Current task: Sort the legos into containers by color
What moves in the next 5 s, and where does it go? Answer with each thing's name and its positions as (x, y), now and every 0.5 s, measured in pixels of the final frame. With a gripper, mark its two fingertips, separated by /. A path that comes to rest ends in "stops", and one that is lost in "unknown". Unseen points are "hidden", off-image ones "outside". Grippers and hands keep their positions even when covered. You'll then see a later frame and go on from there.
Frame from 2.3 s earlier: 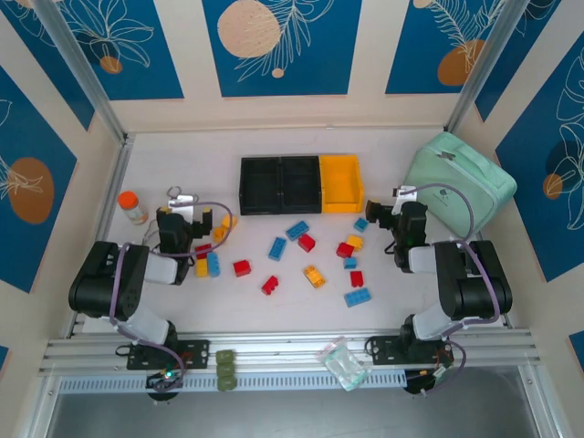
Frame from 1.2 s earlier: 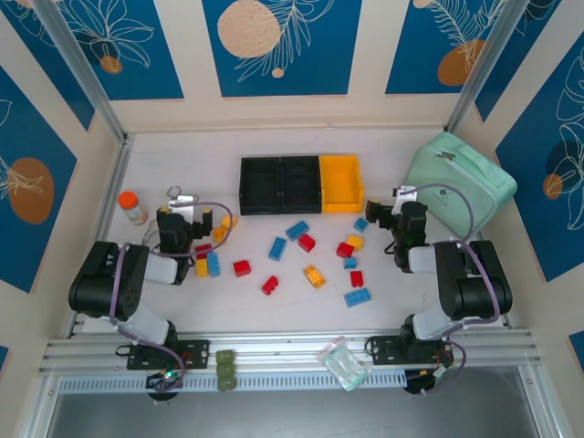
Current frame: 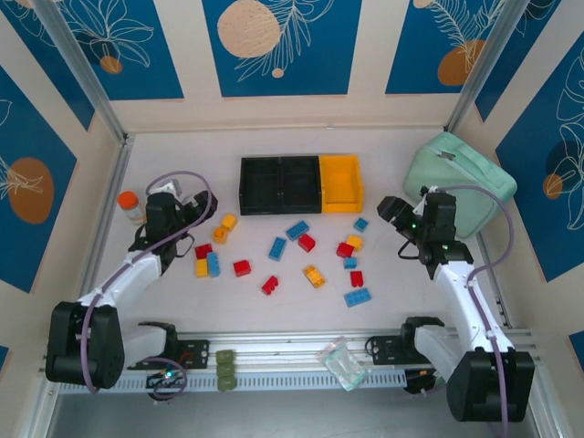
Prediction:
small yellow lego brick: (354, 242) (354, 242) (354, 242) (352, 228) (349, 210) (342, 189) stops
robot's left gripper: (187, 209)/(209, 196) (228, 241)/(246, 236) (239, 254)/(258, 251) (239, 254)/(258, 252) (243, 237)/(262, 233) (241, 239)/(259, 234) (239, 242)/(258, 238) (237, 243)/(257, 238) (239, 246)/(258, 241) (255, 256)/(273, 254) (258, 259)/(277, 258)
robot's right gripper: (384, 204)/(402, 217) (356, 232)/(379, 243) (349, 235)/(366, 242) (351, 235)/(362, 239) (346, 203)/(358, 207) (339, 184)/(350, 187) (339, 183)/(350, 186) (335, 181)/(352, 185) (336, 195)/(354, 200) (342, 237)/(363, 242) (338, 245)/(355, 249)

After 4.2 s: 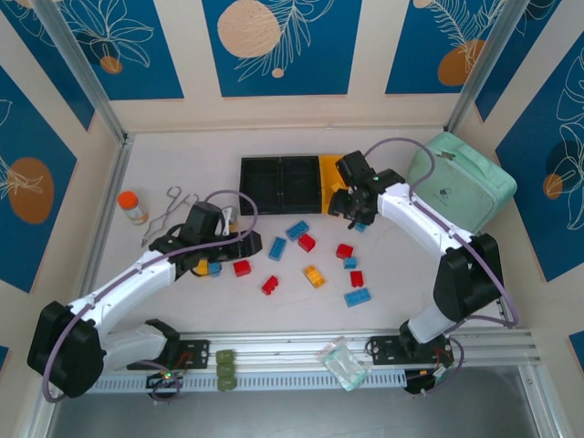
square red lego brick: (344, 250) (344, 250) (343, 251) (333, 233) (313, 205) (301, 190) (297, 190) (295, 196) stops
robot's left gripper: (242, 249)/(261, 244) (258, 259)/(277, 258) (258, 259)/(277, 258) (258, 257)/(277, 256) (250, 252)/(270, 251) (244, 251)/(265, 251) (242, 253)/(263, 253) (241, 255)/(262, 253) (241, 256)/(262, 254) (251, 252)/(271, 253) (263, 248)/(283, 254)
robot's right gripper: (339, 211)/(358, 216) (338, 239)/(359, 244) (340, 245)/(353, 248) (336, 234)/(347, 237) (313, 194)/(323, 196) (299, 184)/(309, 185) (298, 182)/(309, 183) (296, 183)/(312, 184) (302, 185)/(319, 187) (323, 226)/(340, 229) (349, 257)/(365, 263)

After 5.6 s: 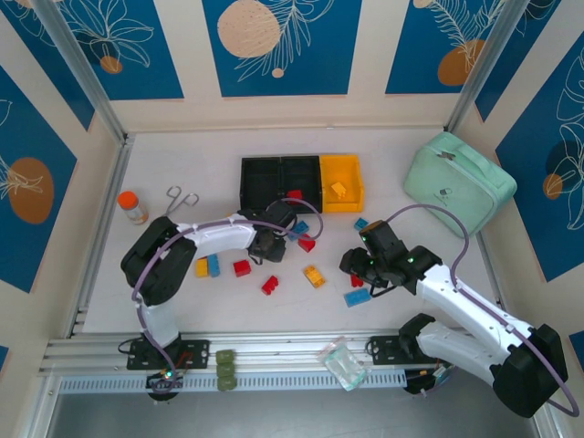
robot's left gripper: (267, 252)/(275, 254) (267, 229)/(276, 232) (257, 192)/(266, 194) (257, 193)/(265, 195) (255, 194)/(269, 196) (254, 191)/(270, 193) (257, 232)/(272, 233) (263, 258)/(278, 259) (262, 262)/(278, 262) (246, 263)/(262, 262) (221, 275)/(238, 272)
robot's right gripper: (347, 265)/(362, 272) (339, 266)/(354, 272) (328, 267)/(344, 272) (325, 267)/(340, 272) (325, 267)/(341, 271) (335, 260)/(352, 265) (347, 255)/(365, 260) (346, 260)/(364, 263) (346, 258)/(355, 259) (318, 224)/(327, 225) (272, 205)/(281, 204)

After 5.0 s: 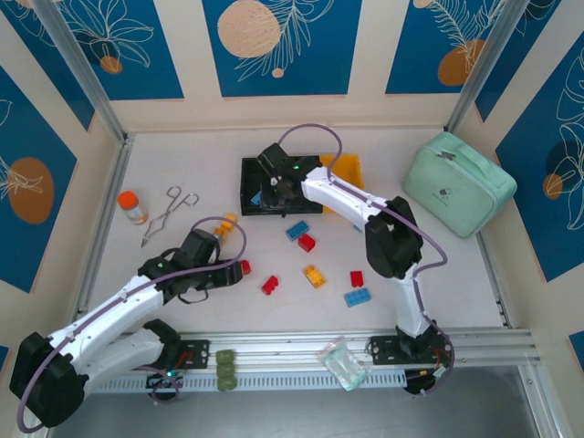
square red lego brick: (242, 267) (242, 267) (242, 267) (242, 267) hidden hidden hidden hidden (300, 197) (306, 195) (305, 195)
robot's left gripper: (220, 275)/(238, 272) (219, 279)/(236, 275) (218, 280)/(235, 276) (220, 279)/(239, 275) (226, 272)/(248, 268) (233, 267)/(250, 265) (241, 253)/(253, 252) (272, 212)/(285, 212) (297, 192)/(309, 193) (302, 192)/(316, 193) (298, 190)/(316, 192)
robot's right gripper: (270, 204)/(279, 203) (259, 196)/(269, 195) (260, 196)/(274, 195) (277, 207)/(292, 206) (317, 252)/(334, 253) (312, 273)/(328, 273) (309, 272)/(325, 273) (321, 261)/(337, 264) (330, 261)/(346, 265) (336, 262)/(352, 266) (339, 261)/(354, 266)

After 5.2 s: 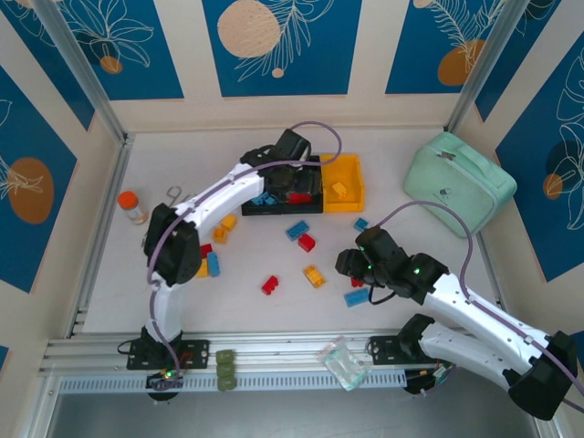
small red lego brick: (357, 278) (357, 278) (357, 279) (355, 278) (338, 249) (312, 211) (298, 188) (294, 185) hidden hidden hidden
robot's left gripper: (297, 186)/(315, 187) (278, 224)/(296, 226) (267, 245)/(284, 247) (267, 249)/(284, 249) (261, 250)/(278, 250) (247, 254)/(265, 252) (240, 258)/(258, 256) (237, 260)/(255, 257) (237, 260)/(255, 258) (247, 261)/(264, 259) (255, 262)/(272, 261)
robot's right gripper: (343, 262)/(359, 267) (349, 265)/(367, 271) (353, 272)/(371, 276) (353, 273)/(364, 275) (341, 247)/(350, 248) (308, 205)/(316, 206) (296, 182)/(304, 183) (291, 178)/(302, 179) (293, 186)/(307, 188) (309, 217)/(326, 218) (345, 268)/(370, 277)

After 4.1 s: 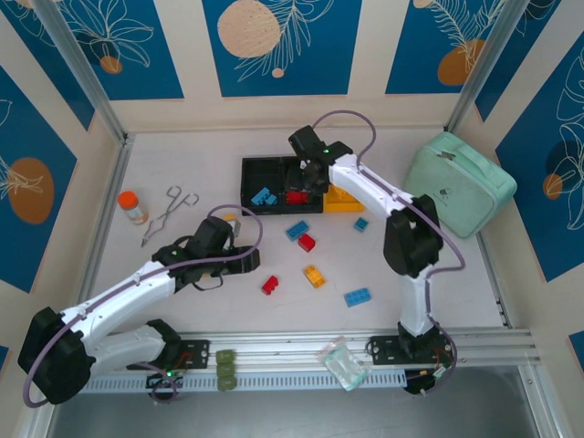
long blue lego brick: (357, 297) (357, 297) (357, 297) (357, 296) (354, 291) (326, 252) (279, 211) (264, 190) (254, 189) stops
robot's left gripper: (237, 260)/(256, 258) (249, 261)/(266, 260) (256, 263)/(273, 262) (259, 261)/(276, 261) (259, 262)/(276, 261) (244, 261)/(262, 258) (216, 266)/(234, 260) (212, 270)/(231, 263) (211, 272)/(230, 265) (211, 272)/(229, 266) (206, 272)/(225, 266)
robot's right gripper: (295, 188)/(309, 189) (315, 227)/(334, 227) (348, 277)/(373, 287) (349, 289)/(370, 302) (353, 289)/(362, 294) (327, 250)/(336, 253) (279, 208)/(288, 209) (257, 185)/(265, 186) (254, 185)/(265, 188) (256, 189)/(269, 191) (273, 205)/(287, 206)

